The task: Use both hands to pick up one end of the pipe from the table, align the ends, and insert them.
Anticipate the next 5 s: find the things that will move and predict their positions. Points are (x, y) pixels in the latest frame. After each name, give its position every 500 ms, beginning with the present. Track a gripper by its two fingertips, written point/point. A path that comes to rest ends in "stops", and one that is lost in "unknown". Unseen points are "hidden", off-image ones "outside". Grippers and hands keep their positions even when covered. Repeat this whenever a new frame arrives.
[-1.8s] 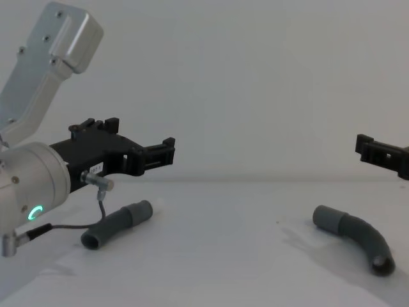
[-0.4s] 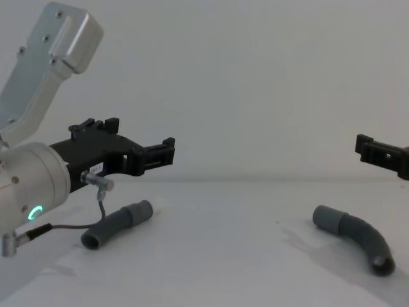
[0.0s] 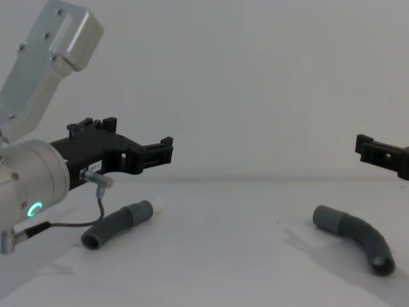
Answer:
robot's left gripper: (119, 123)/(172, 145) (110, 125)/(162, 147) (103, 129)/(151, 155) (100, 153)/(146, 177) (95, 174)/(140, 196) (101, 188)/(143, 211) (110, 193)/(149, 216) (109, 200)/(148, 224) (114, 206)/(142, 223) (120, 211)/(133, 219) (120, 212)/(133, 219)

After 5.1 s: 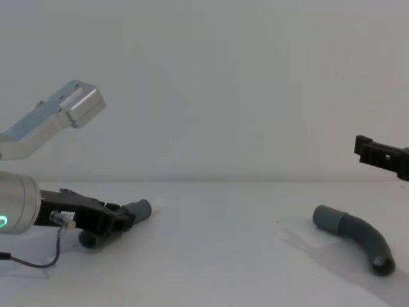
gray hose with white connector: (118, 220) (118, 220) (118, 220) (118, 220) (118, 220) (118, 220) (118, 220) (118, 220) (120, 215) (124, 201) (132, 178)
gray corrugated hose with socket: (359, 234) (359, 234) (359, 234) (359, 234) (359, 234) (359, 234) (359, 234) (354, 235) (349, 232) (343, 222) (336, 199)
robot's left gripper: (120, 212)/(133, 219) (120, 212)/(133, 219) (120, 212)/(133, 219) (120, 212)/(133, 219) (120, 212)/(133, 219) (120, 212)/(133, 219) (120, 212)/(133, 219) (120, 212)/(133, 219) (120, 212)/(133, 219) (122, 207)/(135, 215) (136, 171)/(147, 179)
robot's right gripper: (361, 142)/outside (347, 161)/(402, 151) (335, 178)/(389, 170) (327, 193)/(380, 188) (321, 217)/(373, 208) (321, 232)/(372, 222) (323, 233)/(369, 224) (334, 232)/(358, 227) (342, 231)/(352, 229) (341, 230)/(351, 228) (328, 194)/(338, 194)

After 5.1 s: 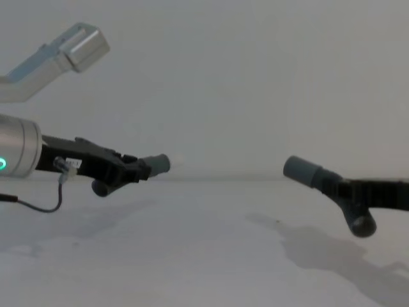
gray hose with white connector: (135, 171) (142, 151) (151, 138) (162, 130) (174, 135) (177, 147) (176, 152) (181, 148) (183, 146) (182, 150) (181, 154)
gray corrugated hose with socket: (334, 190) (343, 157) (345, 143) (343, 143) (342, 166) (348, 182) (350, 185) (344, 184) (341, 183) (341, 181) (341, 178)
robot's left gripper: (138, 166)/(149, 174) (148, 141)/(156, 149) (152, 131)/(156, 141) (165, 120)/(166, 132) (183, 124)/(181, 138) (184, 136)/(180, 152) (184, 141)/(179, 157) (188, 137)/(183, 153) (190, 135)/(185, 151) (190, 140)/(184, 155) (188, 148)/(182, 163)
robot's right gripper: (328, 185)/(337, 184) (337, 148)/(343, 147) (346, 130)/(350, 128) (340, 134)/(344, 131) (332, 162)/(336, 155) (337, 179)/(342, 172) (340, 183)/(344, 176) (334, 182)/(338, 175) (330, 181)/(334, 174) (330, 179)/(334, 172) (331, 171)/(335, 166)

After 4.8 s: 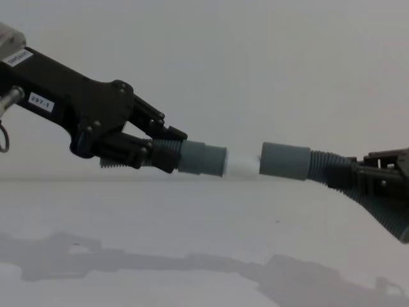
gray hose with white connector: (180, 157) (182, 151) (185, 145) (179, 148) (176, 152) (173, 156) (177, 157) (178, 154) stops
gray corrugated hose with socket: (341, 177) (339, 180) (337, 200) (337, 205) (345, 201) (354, 197) (355, 190) (353, 195) (352, 198) (350, 200) (348, 201)
robot's left gripper: (188, 146)/(182, 162) (190, 142)/(184, 158) (192, 132)/(187, 147) (187, 136)/(181, 151) (184, 141)/(177, 157) (182, 144)/(175, 160) (186, 145)/(180, 161) (188, 143)/(181, 159) stops
robot's right gripper: (331, 174)/(335, 167) (327, 176)/(331, 170) (322, 195)/(326, 189) (326, 199)/(330, 193) (338, 193)/(342, 188) (347, 194)/(349, 189) (349, 188)/(351, 183) (347, 192)/(349, 187) (345, 196)/(347, 190) (344, 197)/(346, 192) (341, 198)/(343, 192)

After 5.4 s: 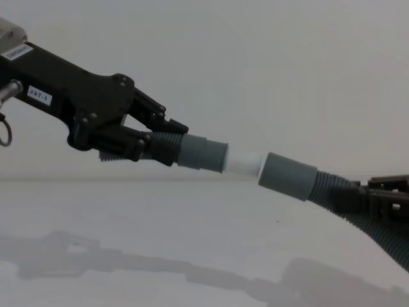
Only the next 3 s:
gray hose with white connector: (180, 151) (181, 151) (182, 150) (184, 148) (186, 146) (188, 144) (193, 142)
gray corrugated hose with socket: (345, 200) (343, 199) (341, 198) (337, 196) (333, 194) (331, 192) (331, 191)
robot's left gripper: (189, 140)/(182, 155) (192, 140)/(184, 155) (191, 140)/(182, 155) (186, 140)/(176, 155) (189, 136)/(179, 151) (199, 131)/(190, 146) (203, 130)/(195, 145)
robot's right gripper: (337, 197)/(339, 191) (333, 196)/(336, 191) (332, 195)/(334, 189) (328, 191)/(330, 186) (321, 189)/(324, 184) stops

